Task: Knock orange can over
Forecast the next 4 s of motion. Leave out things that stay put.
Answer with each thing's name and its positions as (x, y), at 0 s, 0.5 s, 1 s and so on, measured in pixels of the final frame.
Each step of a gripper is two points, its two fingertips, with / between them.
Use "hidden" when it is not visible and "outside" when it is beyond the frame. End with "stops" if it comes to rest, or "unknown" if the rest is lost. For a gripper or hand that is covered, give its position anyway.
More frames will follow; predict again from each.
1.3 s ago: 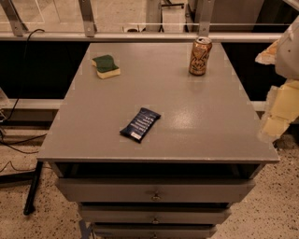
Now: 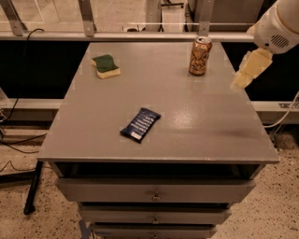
orange can: (200, 56) (200, 56) (200, 56) (199, 57) (194, 57) (190, 57) (179, 61) (165, 68) (161, 71)
robot gripper: (235, 90)/(233, 86) (225, 82)/(223, 78) (215, 74)/(213, 71) (204, 68)/(203, 65) (194, 67)/(193, 64) (184, 67)/(184, 63) (179, 65)/(178, 61) (176, 63)/(175, 59) (193, 57)/(192, 54)

